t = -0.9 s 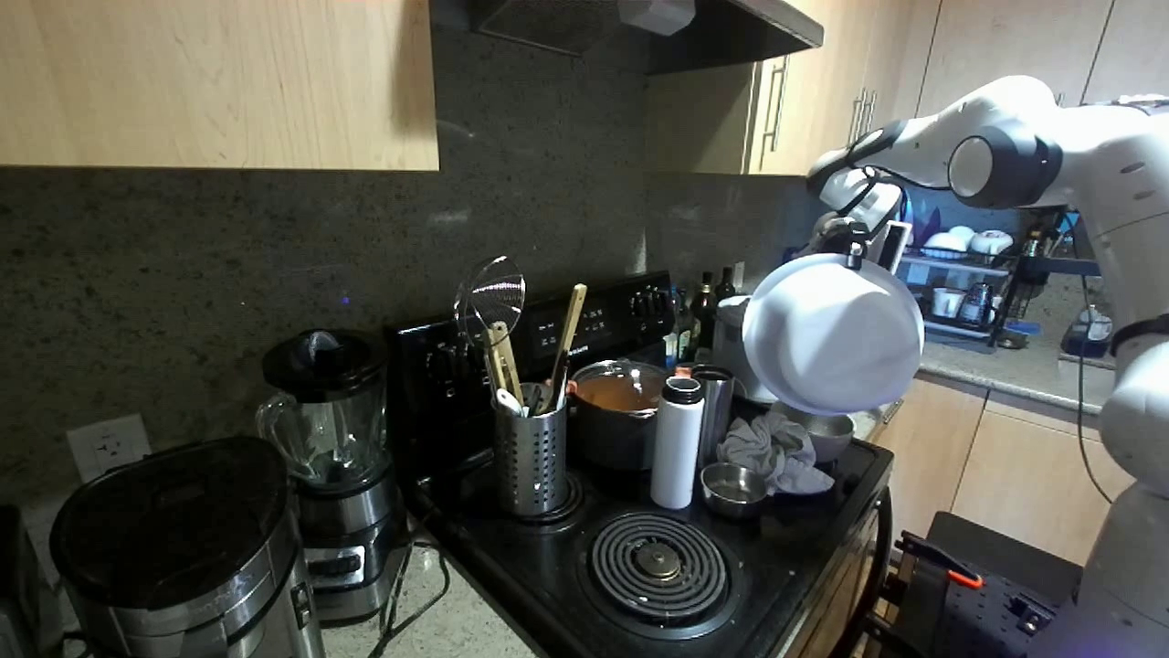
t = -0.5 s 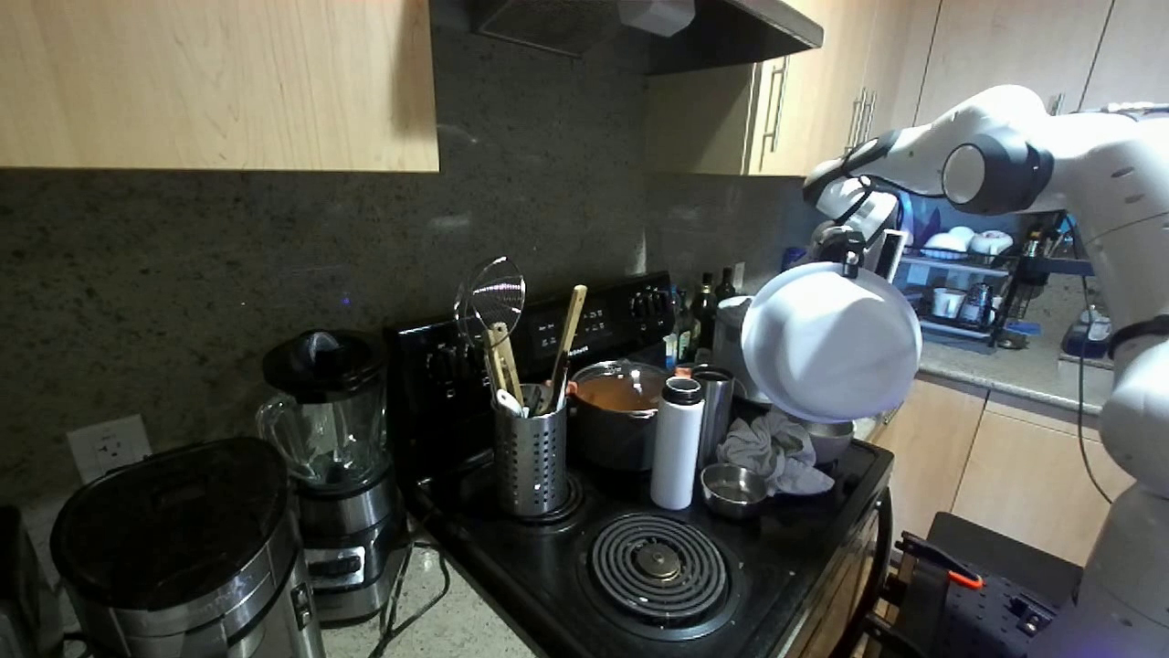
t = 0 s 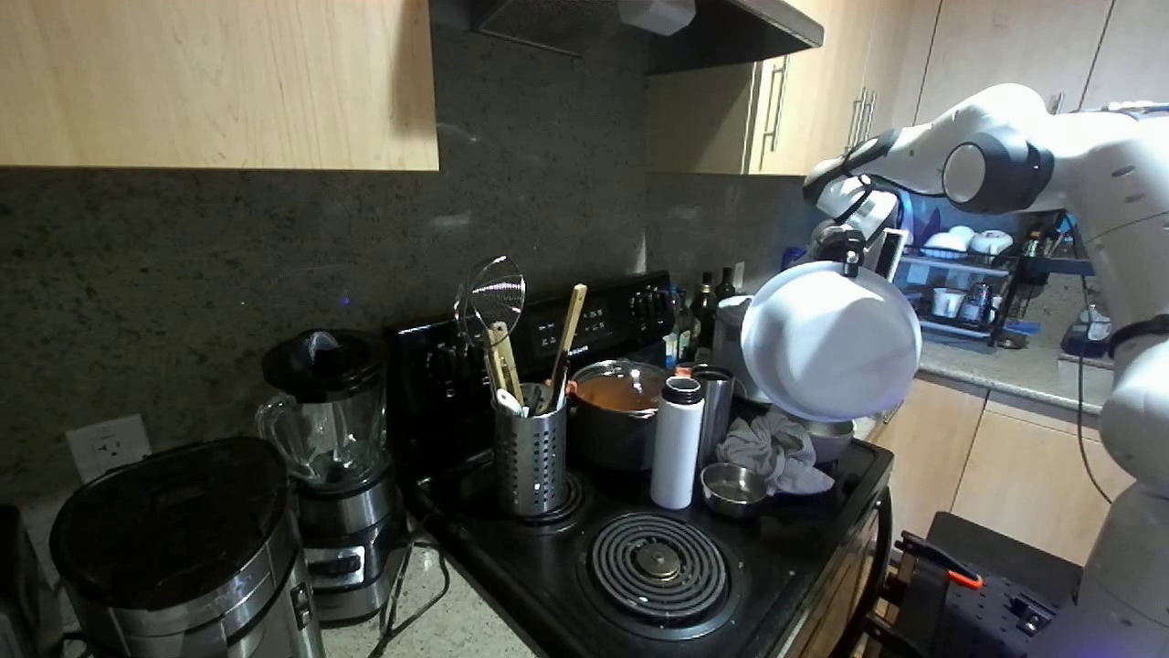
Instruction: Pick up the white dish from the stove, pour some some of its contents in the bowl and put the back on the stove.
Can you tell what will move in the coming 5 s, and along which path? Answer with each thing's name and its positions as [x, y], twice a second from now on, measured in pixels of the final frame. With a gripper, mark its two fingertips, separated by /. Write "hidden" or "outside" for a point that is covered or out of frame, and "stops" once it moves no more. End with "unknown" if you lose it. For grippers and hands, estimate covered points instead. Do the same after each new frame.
large white plastic dish: [831, 342] [850, 330] [861, 315] [855, 328] [838, 358] [790, 427] [743, 476] [701, 498] [680, 527] [668, 536] [665, 528]
gripper: [849, 284]/[850, 280] [868, 275]/[869, 271] [900, 266]/[903, 263] [923, 282]/[929, 280] [929, 337]/[938, 338] [873, 427]/[881, 431] [826, 489]/[832, 494] [769, 517]/[774, 523] [741, 532]/[746, 538] [724, 516]/[727, 522] [723, 522]/[738, 550]

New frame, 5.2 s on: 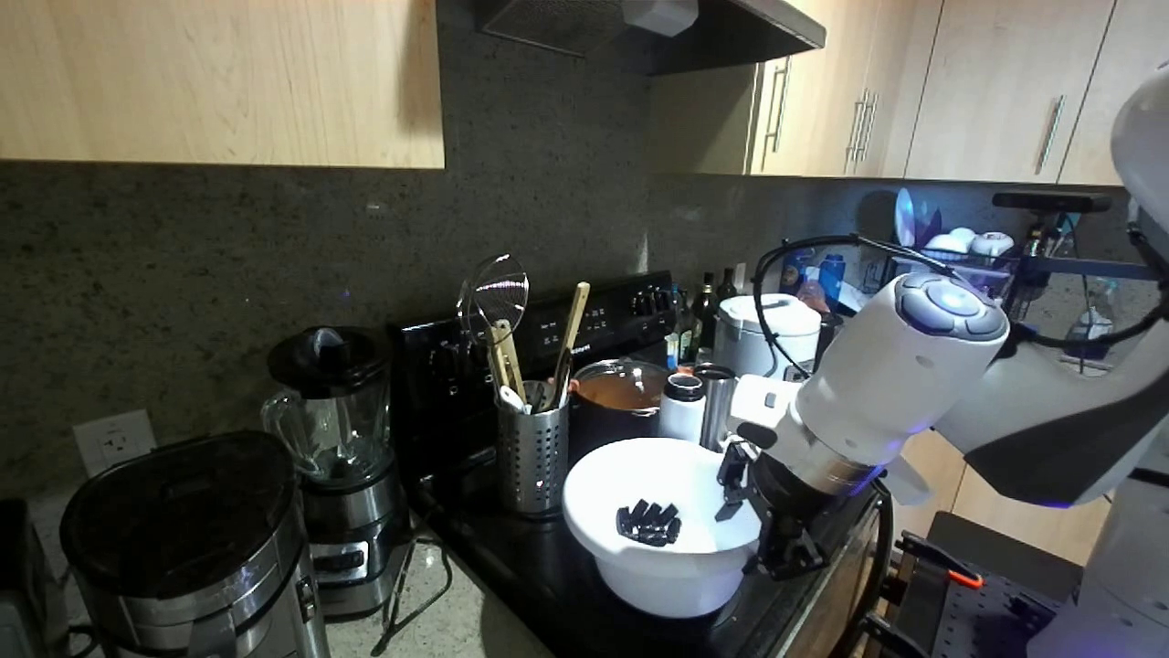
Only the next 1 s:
gripper: [723, 520]/[748, 565] [724, 515]/[766, 587] [776, 501]/[829, 558]

